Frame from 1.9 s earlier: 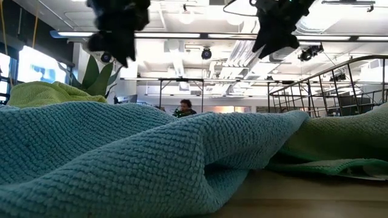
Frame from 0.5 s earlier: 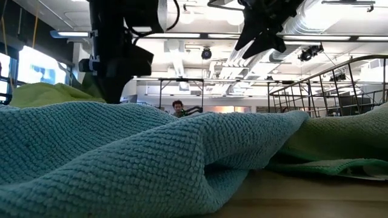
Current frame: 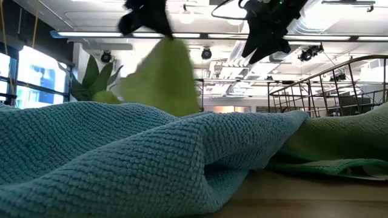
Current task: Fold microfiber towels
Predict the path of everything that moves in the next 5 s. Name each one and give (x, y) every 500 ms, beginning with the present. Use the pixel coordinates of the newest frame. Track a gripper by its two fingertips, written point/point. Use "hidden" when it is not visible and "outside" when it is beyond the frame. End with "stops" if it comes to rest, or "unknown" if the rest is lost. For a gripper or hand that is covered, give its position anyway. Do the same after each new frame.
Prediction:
lime green microfiber towel: (156, 91) (182, 87) (207, 83) (212, 80) (211, 79) (212, 81) (232, 87) (257, 93) (278, 73) (328, 69) (314, 70)
robot's left gripper: (177, 38)/(177, 38) (198, 31)/(198, 31) (204, 23)/(204, 23) (206, 18)/(206, 18) (205, 19)/(205, 19) (204, 23)/(204, 23) (204, 30)/(207, 26) (250, 26)/(253, 19) (250, 34)/(251, 28) outside outside
robot's right gripper: (243, 57)/(249, 63) (237, 50)/(240, 56) (225, 38)/(227, 45) (220, 45)/(220, 53) (227, 67)/(227, 73) (234, 75)/(234, 75) (270, 67)/(270, 67) (286, 48)/(286, 48) outside outside outside

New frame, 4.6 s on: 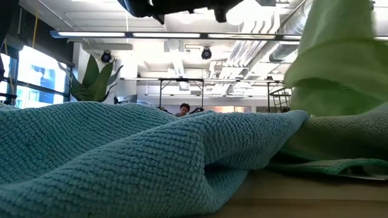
lime green microfiber towel: (339, 70) (307, 70) (275, 70) (252, 68) (266, 61) (279, 53) (350, 22) (355, 37) (269, 67) (253, 75) (255, 76)
robot's left gripper: outside outside outside outside outside (254, 22)/(250, 5) outside outside outside outside outside
robot's right gripper: outside outside outside outside outside outside outside outside outside outside (249, 1)/(249, 1)

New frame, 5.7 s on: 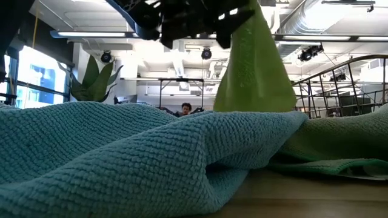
lime green microfiber towel: (255, 76) (250, 77) (246, 79) (246, 78) (248, 78) (247, 80) (246, 80) (250, 79) (248, 79) (247, 77) (250, 74)
robot's left gripper: (252, 12)/(248, 2) (249, 19)/(247, 10) (245, 44)/(240, 34) (246, 58)/(246, 50) (246, 59)/(248, 52) (246, 17)/(246, 9) (247, 17)/(244, 7) (250, 26)/(246, 15) (248, 50)/(253, 45) (254, 5)/outside (257, 5)/outside
robot's right gripper: (244, 5)/(244, 5) (246, 13)/(246, 13) (246, 20)/(246, 20) stops

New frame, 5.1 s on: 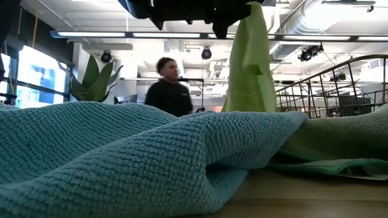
lime green microfiber towel: (250, 74) (249, 75) (248, 75) (240, 77) (227, 78) (194, 71) (188, 79) (185, 83) (186, 87) (190, 92) (192, 104)
metal wire basket: (343, 102) (343, 102) (343, 102) (343, 102) (343, 102) (343, 102) (342, 99) (341, 96) (340, 96) (340, 95) (341, 92)
robot's left gripper: (257, 9)/outside (257, 18)/(256, 9) (261, 49)/(261, 40) (256, 66)/(256, 65) (208, 85)/(208, 85) (177, 39)/(177, 39) (161, 45)/(161, 45) (160, 48)/(160, 48) (164, 55)/(164, 55) (166, 61)/(166, 61) (159, 93)/(159, 93)
robot's right gripper: (245, 19)/(245, 19) (240, 17)/(240, 17) (240, 17)/(240, 17) (240, 17)/(240, 17) (241, 17)/(241, 17) (222, 22)/(222, 22) (220, 38)/(220, 38) (219, 53)/(219, 53) (219, 59)/(219, 59) (225, 59)/(225, 59) (229, 75)/(229, 75)

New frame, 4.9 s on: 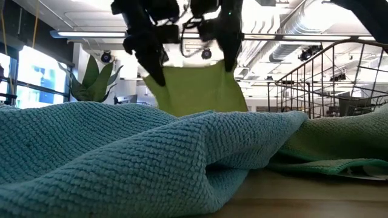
lime green microfiber towel: (195, 103) (181, 107) (175, 101) (181, 99) (183, 103) (186, 111) (190, 119) (188, 124) (185, 125) hidden hidden
metal wire basket: (341, 92) (342, 91) (342, 91) (333, 101) stops
robot's left gripper: (163, 86)/(163, 86) (138, 98)/(138, 98) (132, 92)/(132, 92) (137, 88)/(137, 88) (135, 101)/(135, 101) (149, 99)/(149, 99) (151, 119)/(151, 119) (162, 119)/(162, 119) (166, 117)/(166, 117) (165, 117)/(165, 118) (160, 106)/(161, 108)
robot's right gripper: (229, 73)/(229, 73) (211, 73)/(211, 73) (211, 66)/(211, 66) (224, 67)/(224, 67) (231, 69)/(231, 69) (235, 93)/(235, 93) (240, 112)/(240, 112) (234, 125)/(234, 125) (236, 125)/(236, 125) (237, 125)/(238, 125) (231, 125)/(232, 127)

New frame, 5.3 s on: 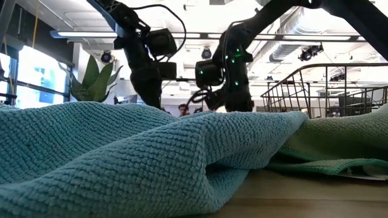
robot's left gripper: (160, 116)/(160, 115) (157, 130)/(157, 131) (142, 125)/(142, 125) (158, 120)/(159, 121) (146, 126)/(148, 125) (141, 138)/(141, 140) (132, 135)/(132, 137) (112, 127)/(118, 126) (109, 138)/(118, 135) (110, 139)/(119, 136) (113, 141)/(123, 137)
robot's right gripper: (243, 141)/(244, 142) (243, 144)/(243, 143) (239, 143)/(239, 143) (236, 124)/(238, 125) (230, 125)/(232, 125) (228, 127)/(230, 126) (226, 127)/(229, 126) (227, 127)/(230, 126) (220, 126)/(224, 126) (205, 123)/(209, 123) (194, 119)/(199, 120)

